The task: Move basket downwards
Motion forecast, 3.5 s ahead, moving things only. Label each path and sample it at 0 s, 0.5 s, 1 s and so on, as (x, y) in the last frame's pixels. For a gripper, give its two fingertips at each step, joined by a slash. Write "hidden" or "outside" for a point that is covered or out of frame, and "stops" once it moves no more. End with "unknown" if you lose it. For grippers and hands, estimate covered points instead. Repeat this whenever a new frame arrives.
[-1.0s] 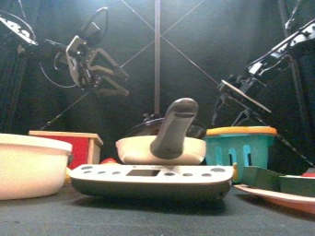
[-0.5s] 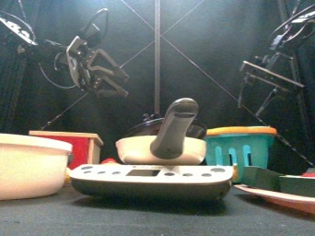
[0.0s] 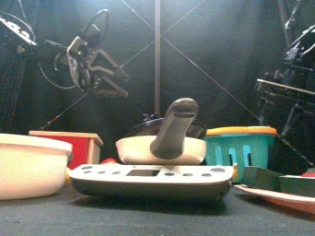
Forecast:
teal basket with orange rim: (238, 154) (241, 152) (243, 150) (247, 149) (253, 148) (259, 146) (268, 145) (269, 147)
left gripper: (128, 78)/(127, 95) (128, 79)/(127, 95) (128, 80)/(127, 96) (127, 80)/(127, 96) (127, 81)/(126, 97) (127, 81)/(125, 98) (126, 82)/(125, 99) (124, 88)/(122, 103)
right gripper: (261, 126)/(282, 137) (257, 135)/(277, 144) (253, 144)/(271, 151) (256, 145)/(271, 151) (263, 143)/(278, 149) (262, 139)/(279, 146) (270, 138)/(287, 143) (270, 138)/(288, 143)

